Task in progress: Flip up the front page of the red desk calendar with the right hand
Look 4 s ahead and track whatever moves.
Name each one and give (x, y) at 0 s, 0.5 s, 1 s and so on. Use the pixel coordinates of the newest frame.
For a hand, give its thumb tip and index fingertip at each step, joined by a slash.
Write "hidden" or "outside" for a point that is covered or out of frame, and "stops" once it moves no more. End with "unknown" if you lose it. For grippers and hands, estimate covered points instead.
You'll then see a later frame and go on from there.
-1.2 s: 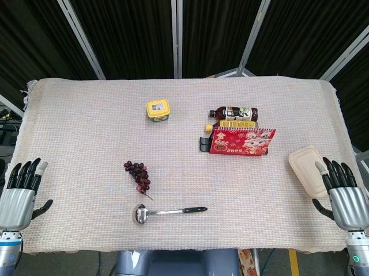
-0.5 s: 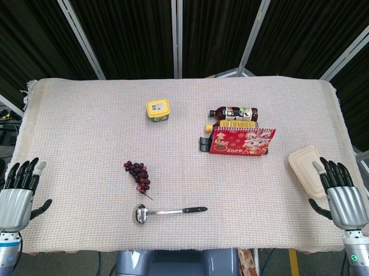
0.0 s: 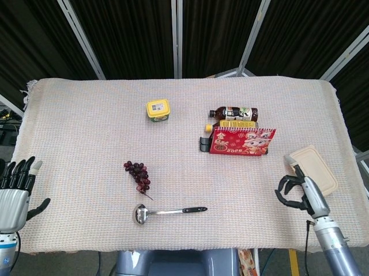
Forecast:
red desk calendar: (242, 141) (242, 141) (242, 141) (242, 141) (241, 141) (240, 138) (238, 133) (238, 126) (238, 122)
left robot hand: (49, 199)/(42, 162) (49, 199)/(40, 161) (51, 198)/(42, 160) (53, 199)/(45, 161) (55, 200)/(48, 162) (56, 201)/(50, 163) (57, 201)/(52, 164) (59, 202)/(54, 165) (61, 202)/(57, 165)
right robot hand: (276, 191)/(286, 156) (250, 189)/(253, 155) (250, 186)/(255, 155) (251, 184)/(257, 154) (251, 180)/(257, 151) (245, 173)/(251, 145) (237, 166)/(241, 137) (247, 144)/(246, 120) (257, 130)/(261, 105)

